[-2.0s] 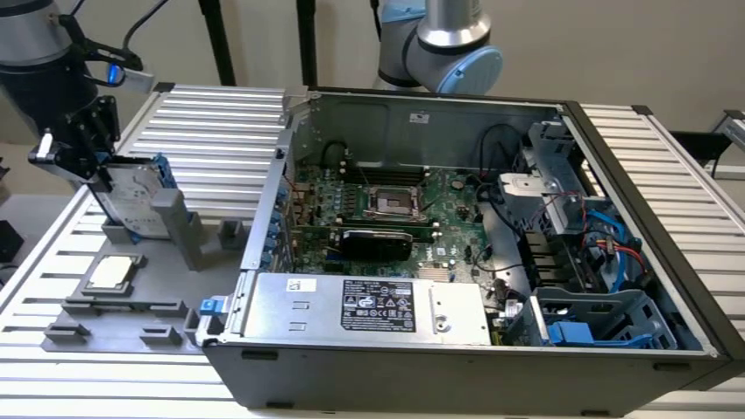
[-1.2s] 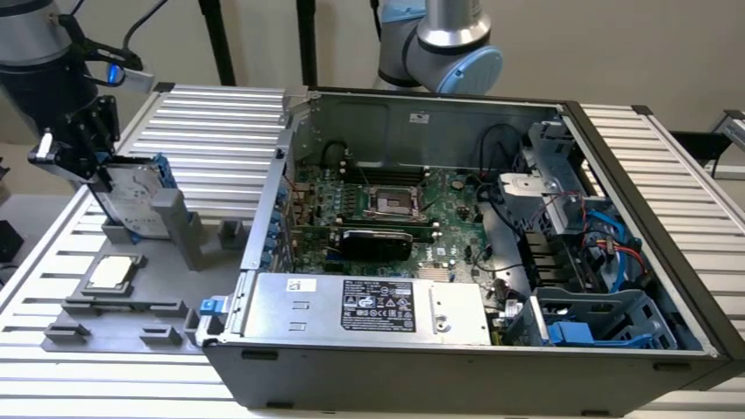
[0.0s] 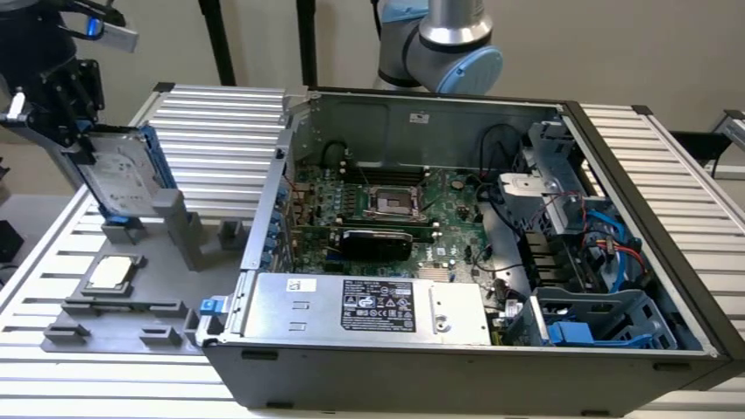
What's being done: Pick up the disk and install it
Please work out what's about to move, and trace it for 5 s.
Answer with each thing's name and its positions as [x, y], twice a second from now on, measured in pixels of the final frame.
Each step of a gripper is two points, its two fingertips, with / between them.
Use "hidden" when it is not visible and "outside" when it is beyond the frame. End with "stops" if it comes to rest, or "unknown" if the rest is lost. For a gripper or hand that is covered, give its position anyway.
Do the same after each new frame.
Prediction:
hard disk in blue caddy: [130, 175] [125, 161] [126, 147] [137, 134] [148, 121] [160, 108] [172, 94] [185, 80] [198, 77] [211, 78] [222, 85]
gripper: [96, 148]/[87, 160] [90, 133]/[80, 144] [90, 118]/[81, 130] [101, 105]/[92, 117] [116, 92]/[107, 104] [129, 78]/[121, 90] [141, 61]/[133, 73] [155, 44]/[146, 56] [171, 36]/[163, 48] [182, 43]/[174, 55] [194, 50]/[187, 63]

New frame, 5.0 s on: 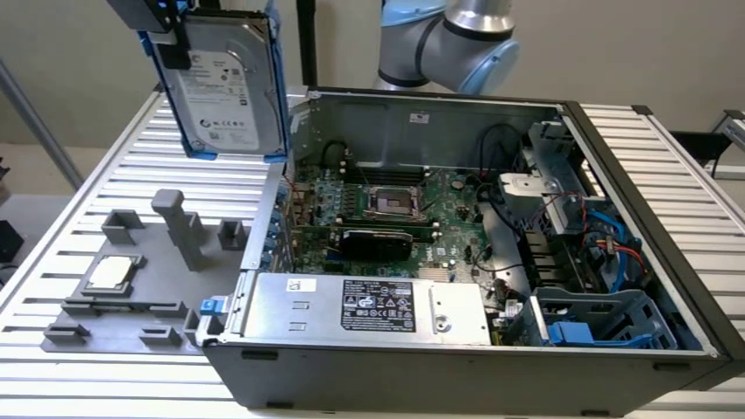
hard disk in blue caddy: [222, 85] [245, 91] [269, 96] [294, 101] [319, 105] [344, 109] [369, 113] [395, 117] [423, 122] [448, 128] [481, 137]
gripper: [194, 50]/[187, 63] [217, 56]/[211, 69] [241, 61]/[235, 75] [266, 65]/[261, 79] [291, 69]/[288, 84] [317, 73]/[315, 88] [343, 78]/[341, 93] [369, 82]/[369, 98] [395, 87]/[397, 103] [423, 93]/[425, 109] [450, 100]/[454, 117]

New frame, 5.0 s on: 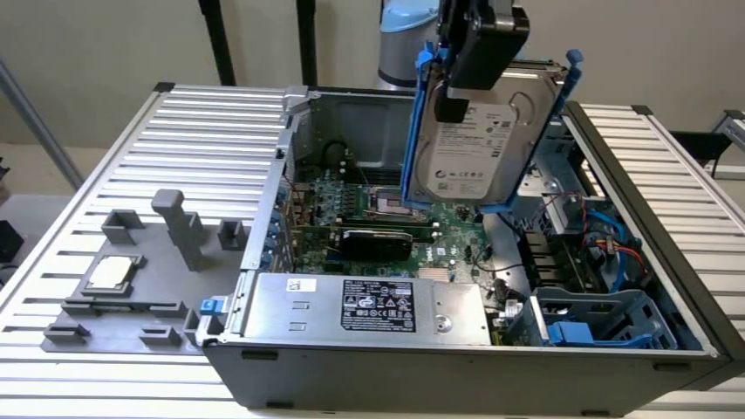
hard disk in blue caddy: [481, 137] [509, 146] [536, 158] [561, 171] [585, 187] [609, 203] [633, 219] [648, 228] [656, 232] [665, 235] [673, 239]
gripper: [450, 100]/[454, 117] [479, 109]/[485, 126] [505, 120]/[512, 139] [528, 134]/[537, 153] [552, 148]/[562, 169] [578, 164]/[589, 186] [607, 179]/[620, 203] [639, 193]/[654, 218] [658, 195]/[675, 220] stops

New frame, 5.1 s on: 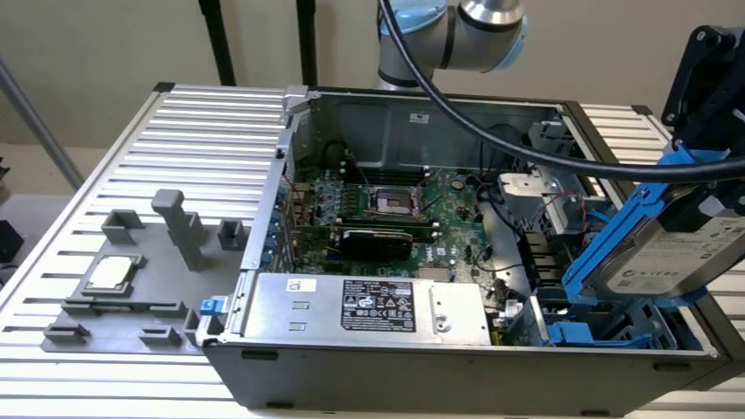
hard disk in blue caddy: [675, 240] [669, 241] [661, 245] [652, 250] [646, 254] [643, 257] [641, 259] [639, 261] [638, 263] [636, 265] [631, 270]
gripper: [659, 195]/[675, 220] [654, 195]/[670, 220] [641, 200]/[656, 225] [633, 207]/[647, 232] [627, 213]/[641, 238] [624, 217]/[637, 241] [622, 220]/[635, 244] [623, 221]/[636, 245] [622, 223]/[635, 247] [620, 225]/[633, 249] [618, 228]/[631, 252]

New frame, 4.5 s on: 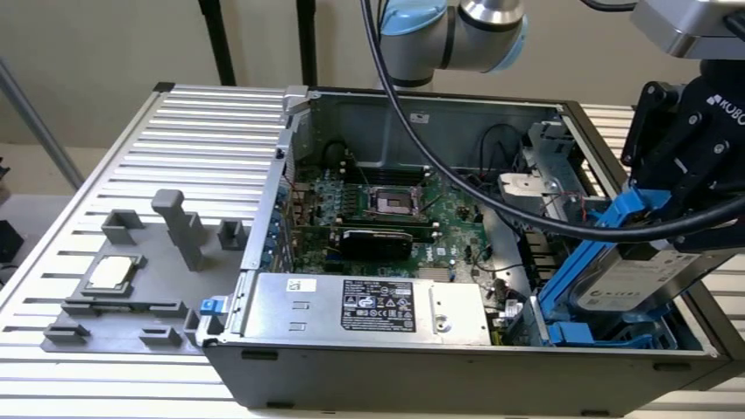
hard disk in blue caddy: [636, 265] [631, 270] [627, 274] [623, 278] [619, 282] [615, 286] [612, 290] [608, 294] [605, 298] [602, 301] [597, 308]
gripper: [620, 225]/[633, 249] [618, 228]/[631, 252] [614, 233]/[626, 257] [610, 237]/[622, 261] [607, 242]/[619, 265] [603, 246]/[614, 269] [598, 251]/[610, 274] [594, 255]/[605, 278] [589, 257]/[600, 280] [585, 260]/[596, 282] [583, 262]/[593, 284]

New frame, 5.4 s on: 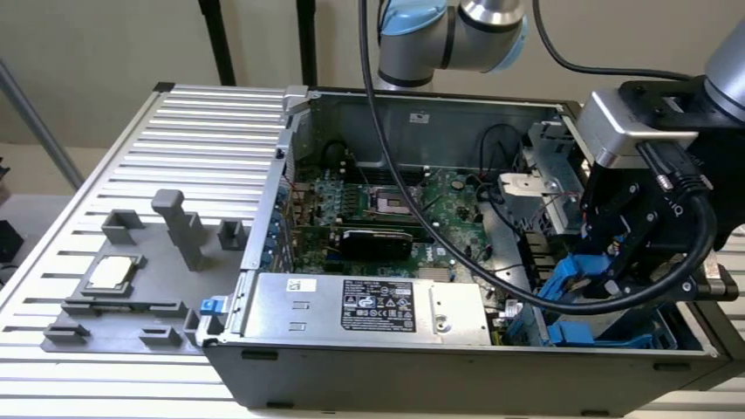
hard disk in blue caddy: [592, 314] [579, 333] stops
gripper: [582, 262]/[593, 286] [580, 256]/[597, 293] [596, 256]/[613, 292] [600, 256]/[617, 292] [600, 256]/[618, 292] [600, 256]/[618, 292] [604, 256]/[622, 293] [623, 258]/[642, 294] [624, 263]/[643, 299] [614, 259]/[631, 293] [607, 254]/[627, 294]

